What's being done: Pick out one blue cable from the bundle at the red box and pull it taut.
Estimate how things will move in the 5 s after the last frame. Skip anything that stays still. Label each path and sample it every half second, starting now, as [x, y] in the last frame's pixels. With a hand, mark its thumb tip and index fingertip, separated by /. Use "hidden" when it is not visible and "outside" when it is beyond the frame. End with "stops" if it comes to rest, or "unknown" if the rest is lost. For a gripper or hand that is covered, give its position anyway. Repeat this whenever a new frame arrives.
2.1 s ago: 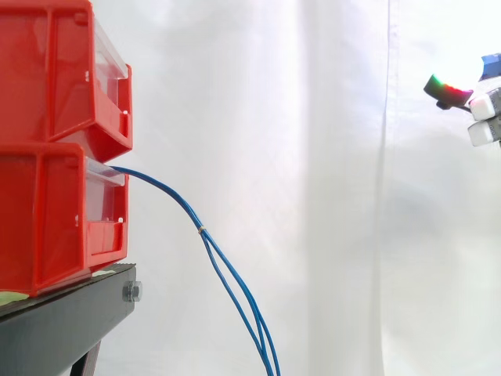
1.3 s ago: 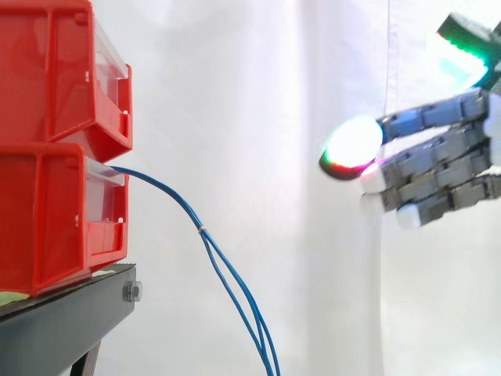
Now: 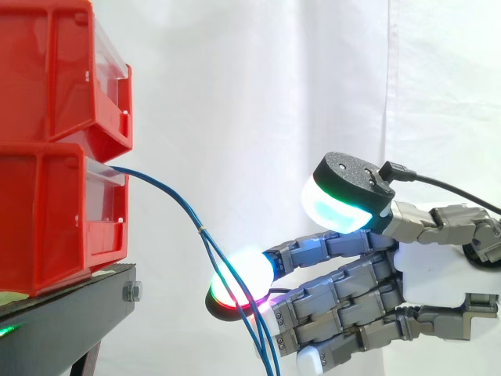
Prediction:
blue cable: [218, 249] [218, 249] [218, 249] [218, 249] [218, 249] [223, 247] [237, 241] [254, 234] stops
blue cable: [215, 248] [215, 248] [215, 248] [215, 248] [215, 248] [221, 247] [235, 242] [251, 236] stops
blue cable with yellow tie: [210, 252] [210, 252] [210, 252] [210, 252] [210, 252] [215, 251] [230, 246] [248, 238] stops
five-fingered robot hand: [323, 204]/[235, 280] [315, 215]/[222, 292] [275, 258]/[186, 337] [270, 247]/[176, 317] [273, 228]/[173, 291] [277, 208]/[176, 270] [277, 198]/[190, 258] [275, 191]/[211, 249] [268, 198]/[216, 248] [260, 209]/[217, 249] [255, 213]/[217, 250]

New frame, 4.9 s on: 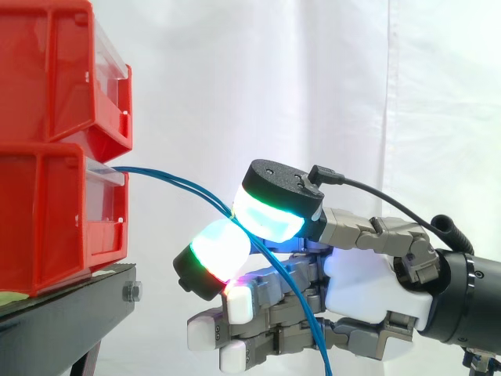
blue cable: [253, 236] [252, 235] [276, 225] [285, 213] [285, 204] [282, 211] [280, 215] [290, 208] [300, 202] [300, 201] [294, 202]
blue cable: [250, 236] [251, 236] [274, 224] [280, 211] [280, 204] [276, 211] [276, 215] [278, 206] [281, 196] [287, 201] [291, 202]
blue cable with yellow tie: [249, 236] [250, 237] [272, 222] [279, 210] [279, 204] [274, 211] [274, 215] [254, 224] [234, 232] [219, 236] [217, 236]
five-fingered robot hand: [255, 214]/[217, 250] [252, 210]/[215, 249] [259, 188]/[224, 227] [265, 176]/[230, 213] [267, 169]/[229, 202] [271, 181]/[231, 209] [274, 187]/[238, 216] [286, 189]/[244, 210] [298, 191]/[250, 204] [289, 161]/[249, 202] [282, 161]/[251, 201]

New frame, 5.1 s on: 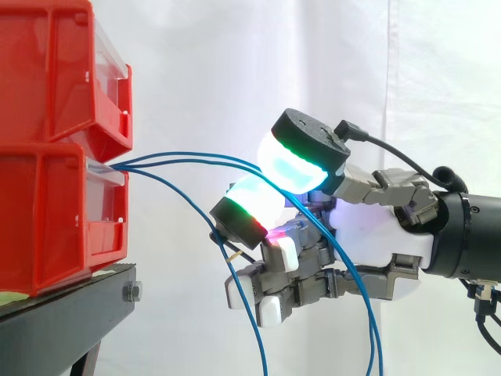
blue cable: [293, 202] [294, 201] [297, 199] [300, 204] [301, 204] [304, 210] [310, 210] [321, 196] [332, 187] [344, 185] [353, 186]
blue cable: [292, 201] [292, 202] [244, 221] [234, 228] [233, 228] [231, 229] [224, 233] [217, 237] stops
blue cable with yellow tie: [218, 236] [218, 237] [213, 238] stops
five-fingered robot hand: [281, 163]/[251, 201] [282, 167]/[253, 203] [298, 192]/[253, 201] [276, 139]/[247, 201] [272, 155]/[250, 202] [272, 164]/[253, 209] [278, 168]/[262, 211] [288, 157]/[275, 200] [293, 149]/[282, 191] [295, 148]/[285, 190] [297, 154]/[287, 197]

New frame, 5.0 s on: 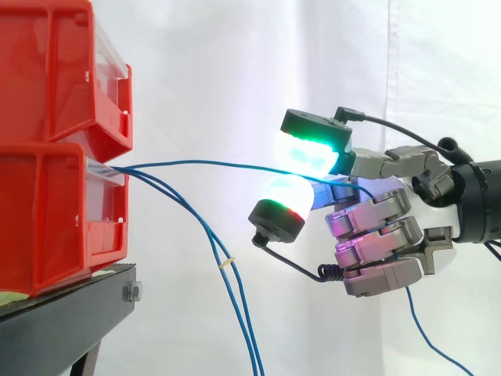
blue cable: [353, 186] [365, 169] [370, 164] [371, 159] [369, 155] [367, 156] [367, 160] [366, 161] [362, 159] [362, 160] [364, 163]
five-fingered robot hand: [297, 154]/[287, 197] [313, 142]/[303, 184] [317, 135]/[304, 179] [317, 130]/[301, 175] [315, 124]/[300, 173] [316, 123]/[299, 172] [320, 130]/[299, 173] [321, 129]/[300, 173] [318, 120]/[300, 172] [312, 127]/[300, 172] [316, 133]/[300, 173]

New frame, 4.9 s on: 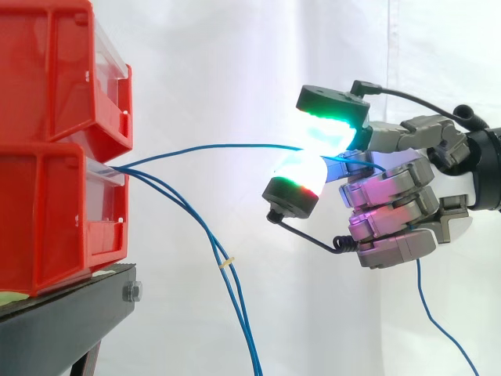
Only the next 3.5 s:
blue cable: [364, 163] [366, 165] [362, 164] [359, 161] [362, 149] [362, 149] [369, 150] [370, 150]
blue cable: [215, 238] [215, 238] [207, 242] stops
five-fingered robot hand: [315, 132]/[300, 173] [317, 136]/[302, 175] [337, 139]/[324, 177] [349, 139]/[339, 177] [333, 127]/[322, 164] stops

